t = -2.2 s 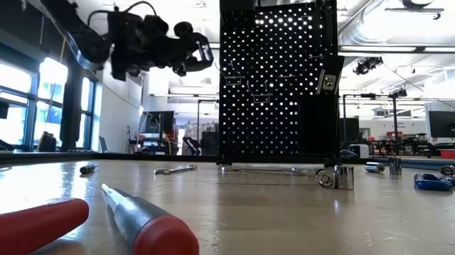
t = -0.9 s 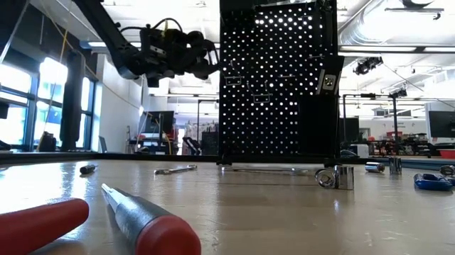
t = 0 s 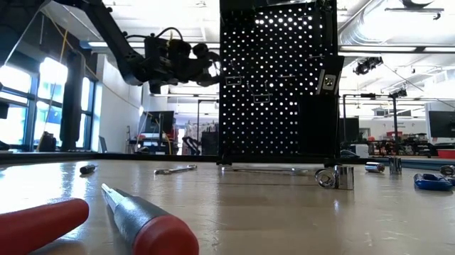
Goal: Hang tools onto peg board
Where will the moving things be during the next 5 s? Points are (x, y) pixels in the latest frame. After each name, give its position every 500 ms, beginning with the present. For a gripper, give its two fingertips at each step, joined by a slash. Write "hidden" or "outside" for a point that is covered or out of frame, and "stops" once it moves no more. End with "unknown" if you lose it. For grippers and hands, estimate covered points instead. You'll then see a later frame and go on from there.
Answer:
black clamp: (211, 64) (213, 69) (216, 73) (218, 81) (221, 81) stops
robot's left gripper: (211, 63)/(210, 62) (215, 68)/(213, 67) (219, 73)/(216, 70) (222, 85)/(216, 79) (221, 90)/(215, 83) (217, 97)/(211, 89) (208, 97)/(202, 89) (198, 109)/(193, 100) (195, 113)/(190, 102) (192, 82)/(183, 71) (170, 71)/(154, 57)
robot's right gripper: (254, 11)/(261, 10) (254, 11)/(261, 10) (254, 10)/(261, 10) (254, 9)/(262, 8) (258, 6)/(266, 5) outside outside outside outside (304, 59)/(309, 59) (336, 96)/(338, 96)

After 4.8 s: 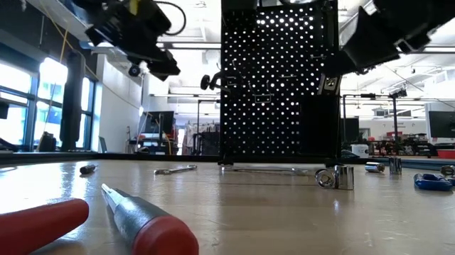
blue-handled pliers: (437, 182) (437, 182) (437, 182) (437, 182) (437, 182) (437, 182) (437, 182) (437, 182) (435, 182) (430, 182) (424, 181)
robot's left gripper: (178, 72)/(165, 60) (162, 54)/(139, 35) (150, 11)/outside (163, 40)/(124, 16) (172, 23)/outside (172, 21)/outside (170, 19)/outside (172, 16)/outside (166, 9)/outside (172, 24)/outside (195, 35)/(162, 7)
robot's right gripper: (324, 82)/(328, 82) (368, 117)/(369, 117) outside outside outside outside outside outside outside outside outside

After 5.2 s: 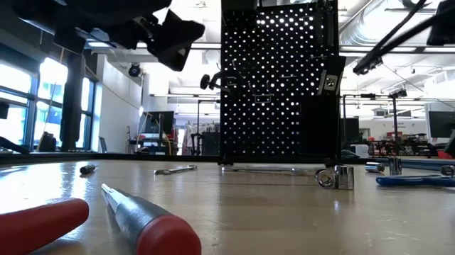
blue-handled pliers: (422, 181) (422, 181) (422, 181) (420, 182) (415, 182) (410, 182) stops
robot's left gripper: (203, 29)/outside (229, 69)/(207, 44) (265, 82)/(248, 59) (270, 88)/(261, 70) (273, 99)/(265, 79) (310, 143)/(303, 126) (312, 162)/(309, 160) (326, 177)/(327, 179) (323, 200)/(324, 204) (290, 180)/(287, 182) (260, 36)/(258, 35)
robot's right gripper: (451, 161)/(451, 161) (442, 167)/(441, 165) (437, 207)/(439, 203) (422, 186)/(422, 186) (393, 160)/(393, 160) (440, 173)/(442, 168) (436, 169)/(438, 164) (420, 168)/(423, 163) (411, 170)/(414, 165) (412, 170)/(415, 165) (404, 163)/(406, 158)

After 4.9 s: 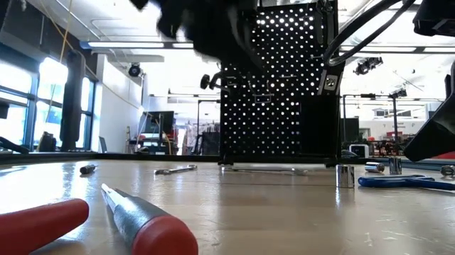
robot's left gripper: (265, 69)/(262, 68) outside outside outside outside outside outside outside outside outside (173, 0)/outside
robot's right gripper: (406, 165)/(409, 160) (387, 149)/(391, 145) (386, 148)/(391, 145) (386, 148)/(390, 145) (379, 144)/(385, 141) (372, 136)/(378, 135) (369, 133)/(376, 133) (368, 132)/(375, 133) (378, 143)/(383, 141) (356, 148)/(364, 145) (337, 165)/(346, 160)

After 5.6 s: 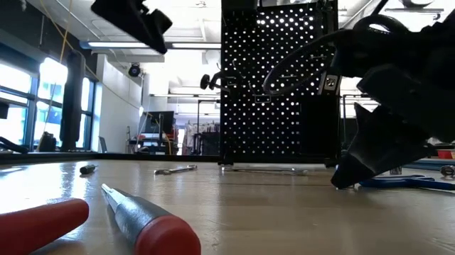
robot's left gripper: (164, 54)/(150, 46) (158, 65)/(142, 58) (163, 67)/(147, 60) (157, 101)/(142, 94) (161, 98)/(148, 89) (163, 97)/(150, 88) (162, 97)/(150, 88) (165, 100)/(152, 92) (204, 136)/(198, 135) (237, 146)/(234, 151) (237, 157)/(232, 161)
robot's right gripper: (332, 194)/(340, 188) (326, 193)/(328, 191) (279, 95)/(282, 97) outside outside outside outside outside (343, 8)/(343, 26) (299, 137)/(306, 139) (273, 170)/(281, 167)

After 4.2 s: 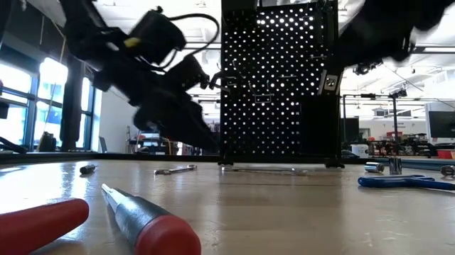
long silver wrench: (264, 170) (264, 170) (264, 170) (262, 170) (257, 164) (243, 170) (242, 170) (239, 170) (235, 168) (235, 166) (235, 164)
robot's left gripper: (221, 147)/(217, 149) (237, 157)/(232, 161) (238, 156)/(232, 159) (245, 170)/(238, 173) (249, 169)/(241, 173) (241, 173)/(238, 175) (239, 174)/(239, 174) (237, 163)/(237, 163) (234, 160)/(228, 161) (232, 164)/(222, 167) (227, 166)/(218, 171)
robot's right gripper: (324, 69)/(327, 82) (280, 158)/(287, 155) (271, 181)/(278, 178) (271, 183)/(273, 183) (261, 166)/(262, 165) (252, 143)/(252, 143) (266, 161)/(270, 158) (276, 168)/(282, 163) (269, 164)/(270, 164) (265, 178)/(265, 178) (266, 183)/(266, 183)

